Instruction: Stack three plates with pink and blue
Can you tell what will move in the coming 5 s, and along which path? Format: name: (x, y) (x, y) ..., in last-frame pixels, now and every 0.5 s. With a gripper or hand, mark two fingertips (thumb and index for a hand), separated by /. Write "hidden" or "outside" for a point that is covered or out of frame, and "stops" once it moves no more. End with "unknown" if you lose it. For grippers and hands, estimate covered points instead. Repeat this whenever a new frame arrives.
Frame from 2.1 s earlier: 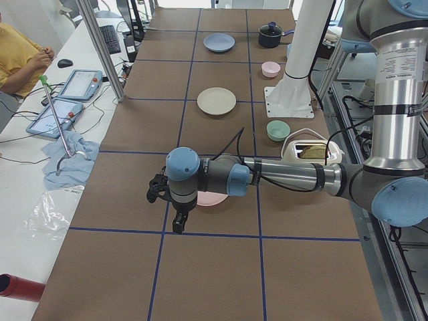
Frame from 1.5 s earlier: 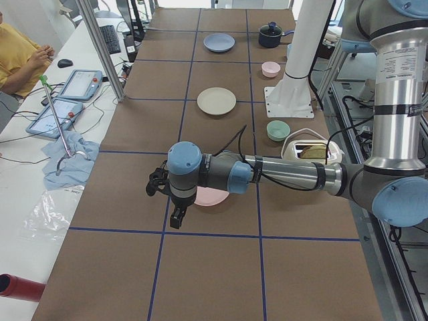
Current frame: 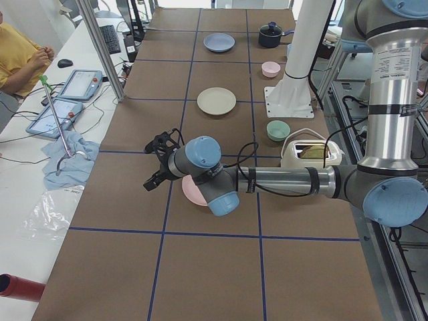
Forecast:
pink plate: (206, 184) (206, 184) (206, 184) (206, 182) (206, 177) (200, 150) (197, 124) (204, 104) (210, 91) (213, 95) (216, 99)
hand on the left: (45, 49)/(49, 54) (44, 49)/(49, 54) (44, 49)/(49, 54) (43, 48)/(48, 50) (41, 47)/(48, 46) (41, 47)/(48, 47) (42, 47)/(49, 49) (42, 47)/(49, 50) (42, 48)/(49, 51) stops
robot's left gripper: (147, 184)/(165, 168) (177, 187)/(188, 170) (186, 204)/(194, 187) (192, 208)/(199, 194) (195, 197)/(196, 195) (192, 174)/(192, 173) (185, 134)/(185, 133) (195, 106)/(195, 105) (206, 103)/(207, 103) (211, 107)/(211, 106) (210, 108)/(213, 101)

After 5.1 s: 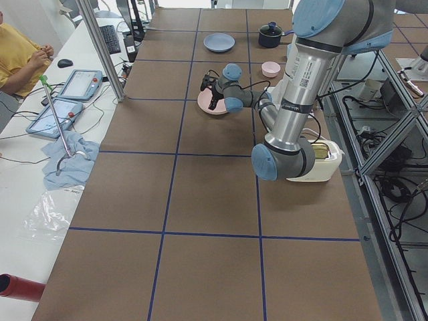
blue plate: (219, 42) (219, 42) (219, 42) (219, 42) (219, 42) (219, 42) (219, 43) (218, 43) (215, 43) (212, 44) (212, 54)
robot's left gripper: (208, 108)/(212, 98) (196, 113)/(205, 101) (195, 116)/(204, 104) (195, 116)/(204, 104) (195, 116)/(204, 104) (195, 116)/(204, 104) (195, 116)/(204, 105) (195, 117)/(204, 105) (195, 117)/(204, 105) (195, 116)/(204, 105) (192, 116)/(201, 104)
robot's right gripper: (215, 6)/(213, 2) (216, 17)/(215, 12) (216, 30)/(216, 25) (218, 35)/(218, 30) (219, 37)/(219, 33) (219, 36)/(219, 35) (219, 36)/(219, 35) (219, 37)/(219, 35) (218, 37)/(218, 37) (215, 35)/(215, 35) (204, 42)/(204, 42)

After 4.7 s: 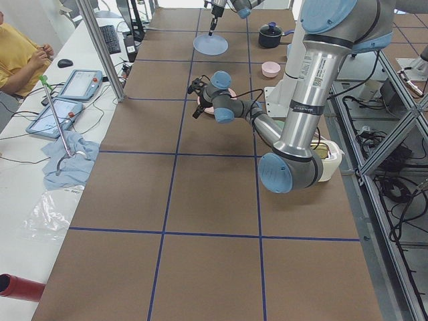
blue plate: (211, 44) (214, 62) (217, 79) (219, 94) (217, 97) stops
robot's left gripper: (195, 116)/(204, 105) (185, 119)/(195, 108) (167, 136)/(181, 126) (166, 139)/(181, 129) (166, 140)/(181, 130) (168, 151)/(182, 140) (165, 192)/(177, 176) (160, 231)/(173, 211) (173, 249)/(182, 225) (185, 250)/(192, 224) (184, 243)/(192, 219)
robot's right gripper: (210, 36)/(210, 36) (203, 51)/(203, 51) (211, 72)/(211, 72) (219, 81)/(219, 81) (214, 80)/(215, 76) (201, 60)/(202, 53) (197, 32)/(196, 24) (211, 13)/(209, 6) (220, 10)/(219, 4) stops

